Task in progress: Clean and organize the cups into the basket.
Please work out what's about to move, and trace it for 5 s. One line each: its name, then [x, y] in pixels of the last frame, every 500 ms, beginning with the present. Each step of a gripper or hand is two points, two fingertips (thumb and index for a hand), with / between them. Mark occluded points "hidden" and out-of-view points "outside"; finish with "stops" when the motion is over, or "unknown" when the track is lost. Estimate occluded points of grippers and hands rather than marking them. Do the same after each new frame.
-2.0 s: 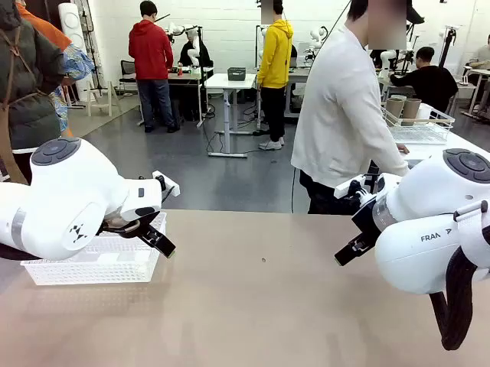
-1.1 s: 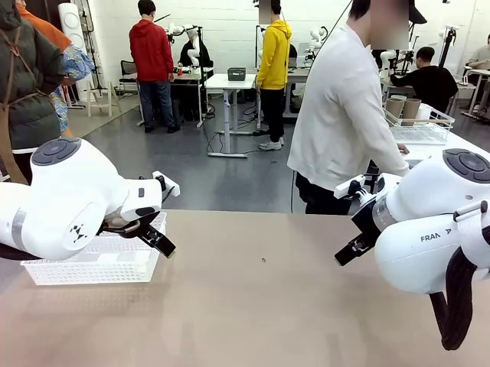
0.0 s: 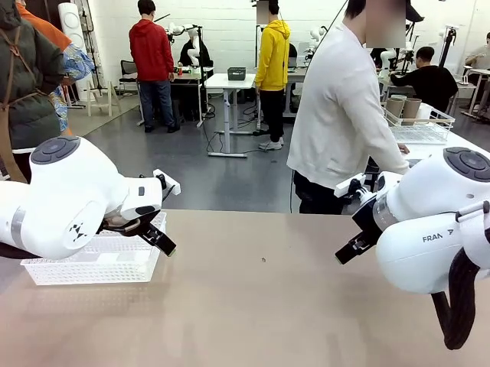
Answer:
brown cup: [394, 112] [394, 112] [394, 111] [397, 104] [409, 89] [402, 93] [415, 92] [425, 98] [430, 102] [428, 104] [423, 107]
blue cloth: [429, 168] hidden hidden hidden [414, 96] [416, 96] [422, 96] [420, 112] [423, 122] [425, 126] [425, 128]
hand on the right: [407, 168]/[418, 174] [435, 143]/[444, 151] [437, 127]/[443, 134] [433, 100]/[440, 100] [413, 100]/[422, 94] [412, 95]/[421, 91] [420, 96]/[430, 93] [419, 108]/[430, 108] [421, 116]/[434, 118] [422, 115]/[434, 119] [421, 111]/[431, 115]
hand on the left: [400, 149]/[410, 152] outside outside [409, 101]/[423, 97] [416, 77]/[432, 70] outside outside [413, 103]/[423, 96] [414, 103]/[424, 94] [414, 104]/[425, 95] [412, 105]/[423, 98]
robot's left gripper: [170, 253]/[147, 236] [136, 235]/[112, 212] [105, 231]/[81, 202] [114, 231]/[92, 208] [72, 184]/[78, 189] [1, 157]/[21, 190] outside outside stops
robot's right gripper: [365, 243]/[339, 260] [395, 227]/[363, 247] [444, 235]/[406, 262] [423, 224]/[391, 240] [428, 210]/[434, 200] [488, 220]/outside outside outside stops

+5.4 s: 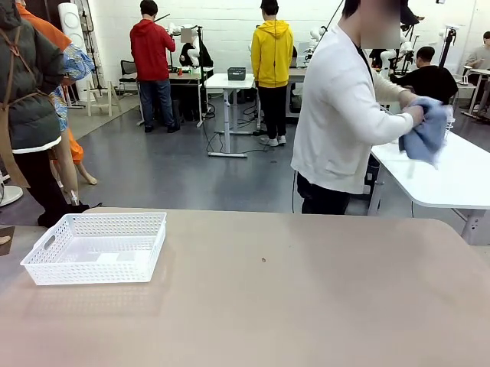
brown cup: [420, 109] [418, 102] [439, 95] [439, 104] [436, 114] [429, 136] [400, 198] [382, 251] [378, 265] stops
blue cloth: [424, 129] [425, 109] [418, 108] [423, 119] [434, 147] [439, 161] [441, 169] [440, 169] [440, 169] [438, 168] [428, 162]
hand on the right: [420, 108]/[428, 112] [417, 89]/[427, 87] [418, 85]/[431, 82] [427, 101]/[440, 99] [441, 142]/[453, 146] [428, 150]/[441, 156] [391, 193]/[397, 217] [370, 237]/[363, 274] [379, 218]/[362, 246] [432, 167]/[440, 175] [424, 166]/[433, 173]
hand on the left: [410, 106]/[421, 100] [401, 103]/[412, 95] [413, 99]/[425, 91] [413, 108]/[425, 98] [419, 121]/[432, 104] [415, 128]/[428, 117] [423, 139]/[436, 137] [417, 149]/[432, 149] [410, 151]/[426, 151] outside outside

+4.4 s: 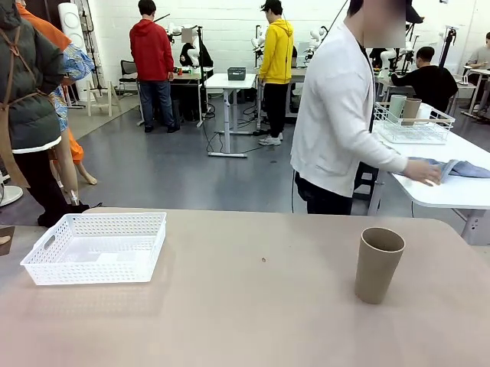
brown cup: [410, 112] [410, 112] [410, 112] [410, 112] [410, 112] [416, 101] [433, 99] [430, 105] [430, 114] [431, 120] [432, 119]
blue cloth: [440, 169] [430, 163] [421, 158] [415, 153] [426, 143] [431, 126] [430, 112] [423, 122] [421, 130] stops
hand on the right: [433, 167]/[442, 176] [426, 166]/[434, 174] [418, 165]/[427, 171] [412, 160]/[422, 165] [417, 138]/[428, 142] [424, 124]/[436, 126] [426, 112]/[437, 112] [423, 122]/[435, 124] [427, 124]/[440, 126] [427, 128]/[437, 133] [423, 130]/[434, 134]
hand on the left: outside outside outside [395, 116]/[402, 109] [402, 112]/[410, 107] [408, 99]/[418, 90] [418, 99]/[430, 88] [410, 114]/[421, 105] [415, 116]/[427, 107] stops
robot's left gripper: outside outside outside [5, 224]/outside [11, 229]/outside [11, 229]/outside [24, 225]/outside [46, 220]/[9, 216] [53, 226]/[15, 223] [50, 231]/[12, 229] [51, 232]/[13, 230]
robot's right gripper: outside outside [478, 245]/outside [476, 256]/[488, 272] [476, 255]/[488, 272] [476, 255]/[488, 272] [469, 259]/[488, 281] [454, 274]/[477, 300] [443, 284]/[465, 309] [443, 284]/[465, 308] [429, 261]/[442, 288]

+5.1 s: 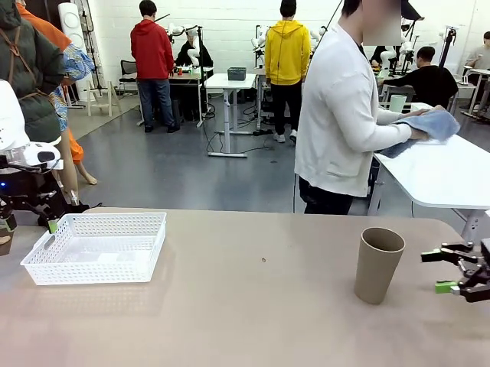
brown cup: [378, 265] [378, 265] [378, 265] [378, 265] [377, 265] [375, 266] [374, 266] [367, 263] stops
brown cup: [433, 119] [425, 102] [418, 112] [420, 119] [409, 113] [403, 111] [405, 103] [434, 101] [433, 104] stops
blue cloth: [423, 129] [423, 128] [414, 131] [416, 137] [407, 138] [403, 139] [413, 126] [413, 108] [418, 111] [423, 116] [429, 122]
hand on the right: [423, 130]/[433, 134] [420, 128]/[430, 132] [421, 112]/[427, 115] [420, 119]/[426, 124] [411, 115]/[417, 119] [407, 113]/[412, 116] [417, 109]/[425, 112] [413, 106]/[425, 108] [417, 109]/[429, 112] [421, 113]/[433, 115] [426, 116]/[437, 119]
hand on the left: [417, 119]/[430, 109] [408, 109]/[421, 93] [413, 110]/[430, 107] [410, 114]/[425, 110] [402, 110]/[415, 106] [400, 107]/[411, 106] [393, 102]/[405, 96] outside outside outside [420, 106]/[436, 93]
robot's left gripper: [51, 232]/[13, 230] [53, 231]/[16, 231] [53, 232]/[16, 231] [53, 232]/[16, 231] [57, 236]/[20, 235] [59, 242]/[22, 241] [58, 243]/[21, 242] [57, 244]/[21, 242] [60, 252]/[24, 250] stops
robot's right gripper: [421, 260]/[434, 287] [395, 265]/[411, 292] [395, 265]/[411, 292] [395, 265]/[411, 292] [388, 269]/[404, 295] [376, 271]/[393, 297] [368, 261]/[382, 287] [353, 265]/[366, 290] [347, 270]/[359, 295] stops

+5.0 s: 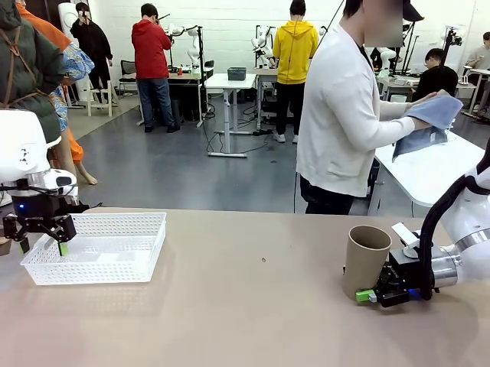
white plastic basket: [99, 249] [102, 249] [104, 249] [105, 249] [105, 249] [108, 250] [129, 254] [170, 257] [209, 259] [240, 262] [245, 262]
brown cup: [366, 263] [366, 263] [366, 263] [365, 262] [365, 261] [365, 259] [371, 245] [387, 207] [395, 187] [398, 181] [398, 181]
brown cup: [436, 105] [432, 105] [428, 106] [428, 108] [428, 109] [425, 106] [426, 108] [429, 112] [429, 111] [428, 104] [421, 104]
blue cloth: [429, 122] [427, 123] [426, 124] [424, 126] [422, 128] [419, 120] [422, 124] [422, 125] [426, 122] [424, 122] [423, 112]
hand on the right: [426, 116]/[437, 119] [425, 117]/[436, 120] [424, 118]/[435, 121] [423, 119]/[434, 123] [422, 119]/[432, 124] [418, 117]/[428, 121] [420, 121]/[431, 126] [419, 124]/[429, 131] [423, 123]/[434, 127] [422, 123]/[434, 125] [422, 106]/[431, 107]
hand on the left: [420, 106]/[436, 93] [417, 108]/[431, 94] [414, 109]/[427, 95] [414, 109]/[427, 96] [414, 109]/[428, 97] [409, 111]/[421, 99] [410, 112]/[422, 98] [411, 114]/[425, 103] [413, 113]/[427, 102] [411, 110]/[424, 96] [406, 104]/[418, 97]
robot's left gripper: [62, 255]/[26, 254] [49, 257]/[39, 256] [46, 258]/[42, 258] [46, 258]/[43, 258] [46, 257]/[43, 257] [46, 257]/[44, 257] [70, 262]/[68, 262] [108, 264]/[106, 265] [149, 261]/[147, 261] [182, 271]/[180, 271] [187, 270]/[185, 270]
robot's right gripper: [344, 272]/[356, 297] [344, 272]/[356, 297] [344, 274]/[355, 296] [342, 276]/[352, 295] [343, 284]/[344, 287] [342, 276]/[352, 295] [347, 262]/[357, 282] [363, 223]/[372, 240] [367, 205]/[373, 221] [371, 202]/[376, 216] [371, 202]/[376, 217]

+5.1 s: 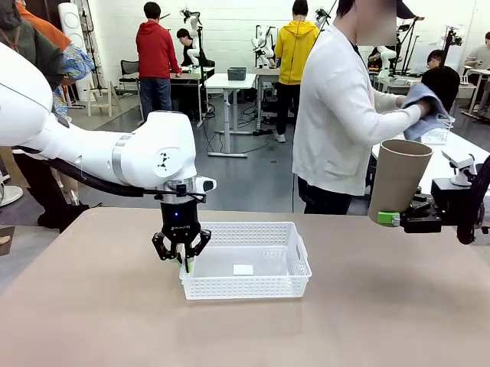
brown cup: [398, 181] [371, 173] [298, 183] [269, 202] [262, 226] [261, 245] [260, 259] [260, 266] [261, 266] stops
brown cup: [420, 104] [410, 111] hidden hidden hidden hidden hidden hidden hidden hidden [435, 106]
blue cloth: [423, 109] [411, 135] hidden hidden hidden hidden [406, 121] [405, 121] [410, 133] [415, 137] [421, 135]
hand on the right: [423, 102]/[431, 102] [410, 111]/[416, 115] outside outside outside outside outside outside outside outside [429, 126]/[439, 129]
hand on the left: [405, 103]/[416, 98] [410, 105]/[421, 102] outside outside [413, 109]/[425, 106] [413, 107]/[425, 104] [412, 104]/[424, 101] [412, 101]/[425, 100] outside outside [417, 112]/[432, 98]
robot's right gripper: [371, 202]/[376, 217] [351, 194]/[354, 211] [301, 204]/[301, 224] [280, 218]/[280, 241] [287, 240]/[288, 262] [286, 256]/[287, 276] [282, 260]/[283, 284] [280, 257]/[282, 283] [277, 208]/[277, 232] [385, 138]/[397, 158] [451, 184]/[469, 203]

